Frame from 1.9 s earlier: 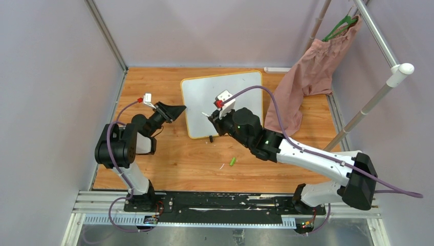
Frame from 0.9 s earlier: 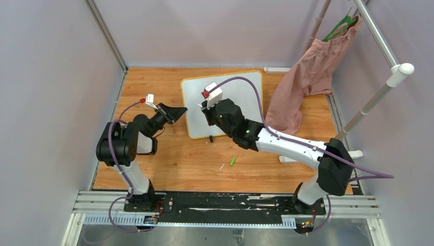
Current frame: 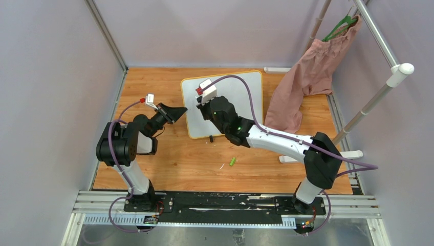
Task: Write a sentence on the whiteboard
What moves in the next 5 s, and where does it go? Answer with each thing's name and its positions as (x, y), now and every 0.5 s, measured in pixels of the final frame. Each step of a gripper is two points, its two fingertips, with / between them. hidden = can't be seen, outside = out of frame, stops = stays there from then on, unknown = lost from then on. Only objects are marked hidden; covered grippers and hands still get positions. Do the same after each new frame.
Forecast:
robot's right gripper: (200, 101)/(201, 100) (200, 100)/(201, 100) (201, 100)/(202, 99) (202, 101)/(204, 100) (204, 102)/(205, 101) (207, 98)/(208, 97) (207, 99)/(208, 98) (207, 100)/(208, 100) (205, 101)/(206, 101) (204, 102)/(205, 102) (205, 108)/(207, 108)

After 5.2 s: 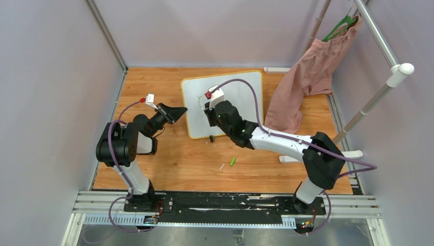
white marker with green ink: (209, 113) (210, 109) (211, 108) (211, 108) (212, 108) (212, 110) (214, 110) (214, 108) (214, 107) (216, 106) (219, 103)
robot's right gripper: (206, 110)/(208, 110) (208, 109)/(209, 109) (208, 105)/(209, 105) (209, 106)/(210, 106) (209, 107)/(210, 106) (210, 109)/(211, 109) (211, 109)/(213, 108) (212, 105)/(213, 104) (211, 105)/(212, 104) (213, 105)/(214, 104) (216, 101)/(218, 100)

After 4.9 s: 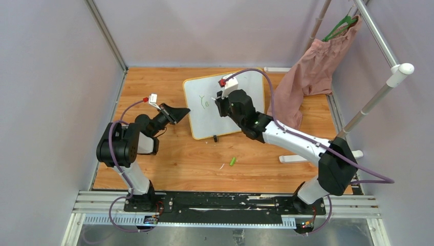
white marker with green ink: (220, 103) (218, 105) (218, 107) (220, 110) (223, 109) (224, 107) (223, 103) (223, 103) (228, 101) (234, 100) (235, 101)
robot's right gripper: (217, 100)/(218, 100) (215, 103)/(217, 102) (216, 105)/(217, 105) (217, 109)/(219, 109) (220, 107)/(221, 107) (221, 105)/(222, 104) (220, 101)/(222, 101) (220, 101)/(222, 101) (224, 97)/(225, 96) (233, 100)/(235, 99) (233, 100)/(234, 99)

